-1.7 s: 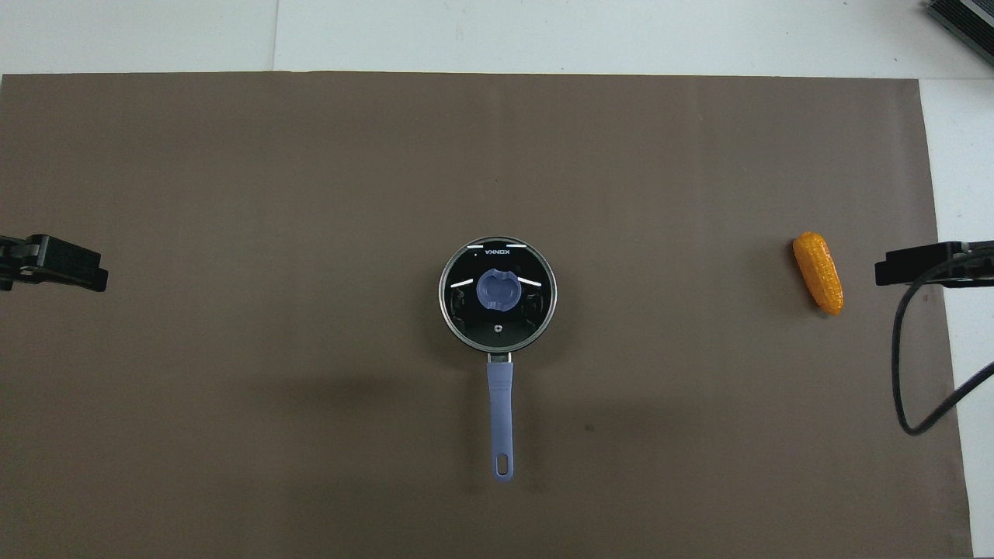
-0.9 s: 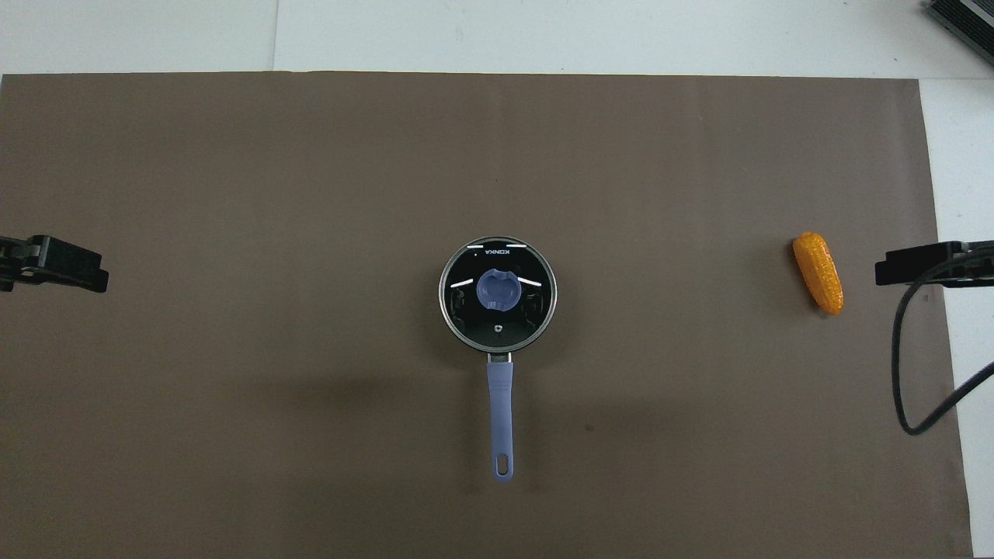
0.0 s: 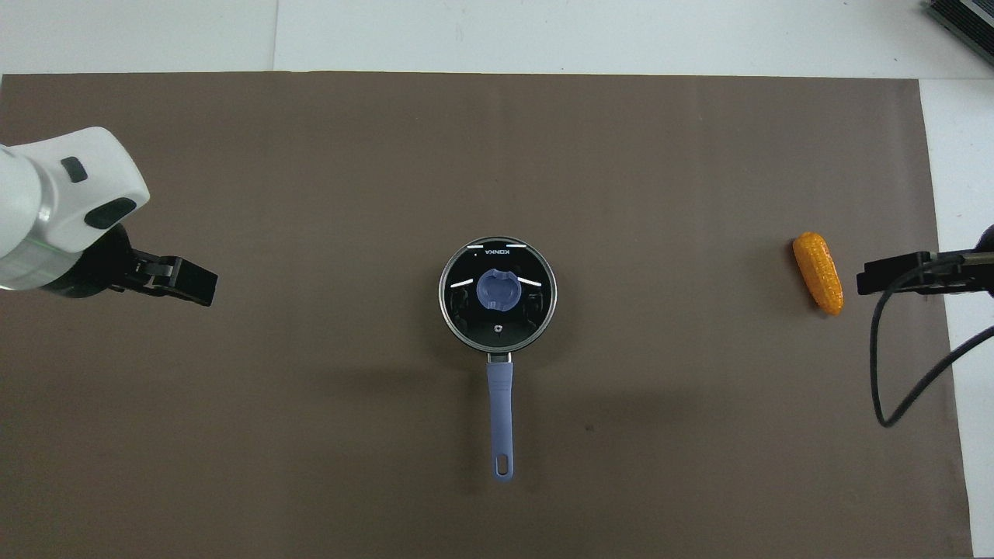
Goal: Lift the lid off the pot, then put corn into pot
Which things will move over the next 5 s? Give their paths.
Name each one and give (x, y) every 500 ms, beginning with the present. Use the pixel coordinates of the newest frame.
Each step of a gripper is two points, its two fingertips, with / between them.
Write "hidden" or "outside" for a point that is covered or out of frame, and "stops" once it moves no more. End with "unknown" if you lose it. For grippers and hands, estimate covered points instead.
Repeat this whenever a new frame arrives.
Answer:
glass lid with blue knob: (497, 293) (497, 293) (497, 293) (497, 293) (497, 293) (497, 293) (497, 293) (497, 293) (496, 292) (486, 285) (384, 240)
orange corn cob: (817, 273) (817, 273) (817, 273) (817, 273) (821, 269) (844, 265) (892, 281) (944, 305) (944, 311) (904, 307) (737, 301)
robot's left gripper: (238, 297)/(160, 283) (339, 295)/(266, 286) (418, 285)/(350, 290) (492, 285)/(429, 297) (529, 281)/(467, 295) (528, 281)/(467, 295) (521, 285)/(471, 297) (517, 288)/(476, 297) (511, 289)/(470, 298) (483, 265)/(439, 276) (364, 218)/(320, 226)
robot's right gripper: (949, 270)/(868, 277) (902, 246)/(839, 258) (863, 253)/(811, 269) (835, 253)/(790, 272) (817, 259)/(799, 267) (841, 243)/(821, 250) (893, 269)/(870, 276) (953, 290)/(926, 297) (932, 294)/(904, 299) (840, 291)/(810, 294) (701, 272)/(673, 273)

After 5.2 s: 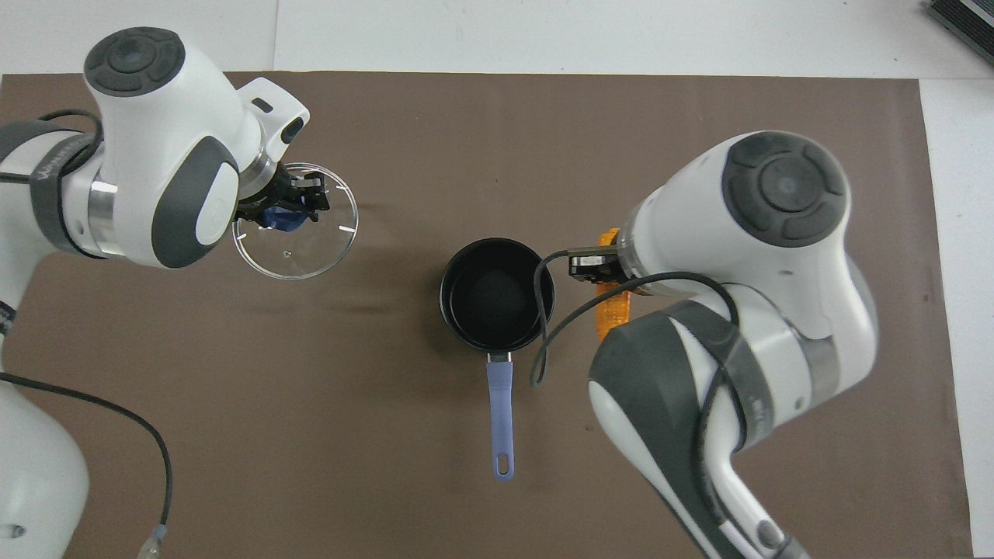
glass lid with blue knob: (295, 220) (272, 230) (235, 263) (206, 308) (202, 325) stops
orange corn cob: (613, 292) (553, 300) (516, 304) (501, 303) (497, 303) (496, 303) (483, 300) stops
robot's left gripper: (311, 212)/(267, 218) (273, 232)/(231, 234) (216, 290)/(174, 288) (196, 313)/(155, 310) (213, 325)/(156, 319) (203, 300)/(144, 294) (216, 271)/(152, 269) (174, 256)/(102, 253) (138, 270)/(59, 268) (129, 268)/(48, 265) (130, 268)/(49, 265)
robot's right gripper: (622, 274)/(594, 274) (534, 266)/(509, 267) (512, 273)/(489, 279) (503, 280)/(482, 286) (504, 286)/(482, 293) (518, 276)/(468, 291) (589, 231)/(526, 241) (733, 225)/(660, 223) (886, 255)/(799, 241) outside/(939, 276) (987, 297)/(896, 296)

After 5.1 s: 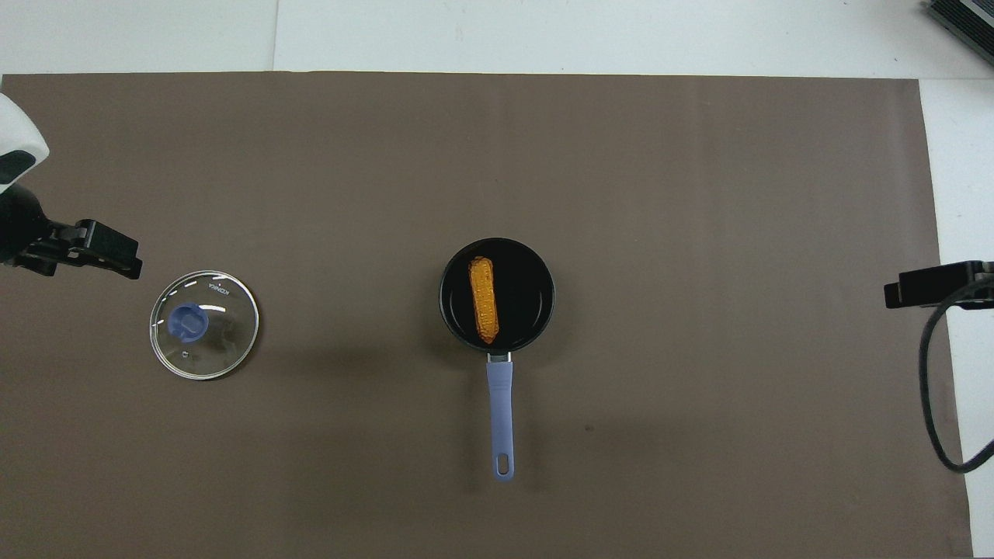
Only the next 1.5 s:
robot's left gripper: (130, 268)/(49, 265) (121, 266)/(38, 265) (105, 266)/(19, 264) (100, 263)/(12, 261)

